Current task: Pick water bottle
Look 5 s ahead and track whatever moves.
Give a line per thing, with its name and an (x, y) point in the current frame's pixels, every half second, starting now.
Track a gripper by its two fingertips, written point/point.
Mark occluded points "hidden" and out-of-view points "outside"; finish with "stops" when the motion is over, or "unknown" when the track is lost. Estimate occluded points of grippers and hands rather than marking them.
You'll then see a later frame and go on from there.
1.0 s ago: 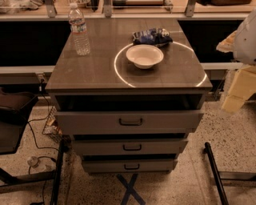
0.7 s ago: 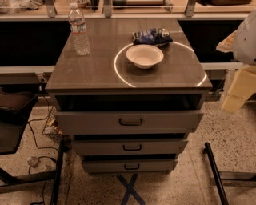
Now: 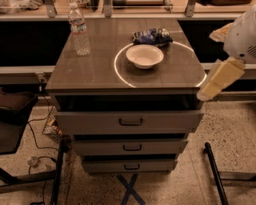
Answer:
robot gripper: (201, 96)/(211, 36) (178, 73)/(199, 23) (157, 48)/(187, 8) (148, 45)/(178, 6) (140, 42)/(168, 4) (125, 39)/(150, 5) (112, 38)/(134, 7) (93, 41)/(115, 16) (79, 43)/(102, 22) (77, 42)/(100, 21) (74, 38)/(98, 18)

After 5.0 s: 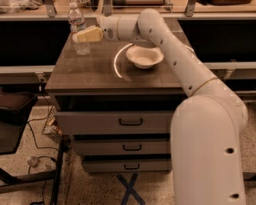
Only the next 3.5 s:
clear plastic water bottle: (80, 31) (80, 31) (80, 31) (77, 31) (75, 32) (73, 32) (72, 32) (68, 18)
robot gripper: (74, 38)/(98, 18) (70, 34)/(93, 14) (65, 34)/(87, 14) (65, 29)/(78, 17) (64, 28)/(72, 20) (62, 27)/(70, 20) (62, 28)/(69, 20) (57, 12)/(64, 5)

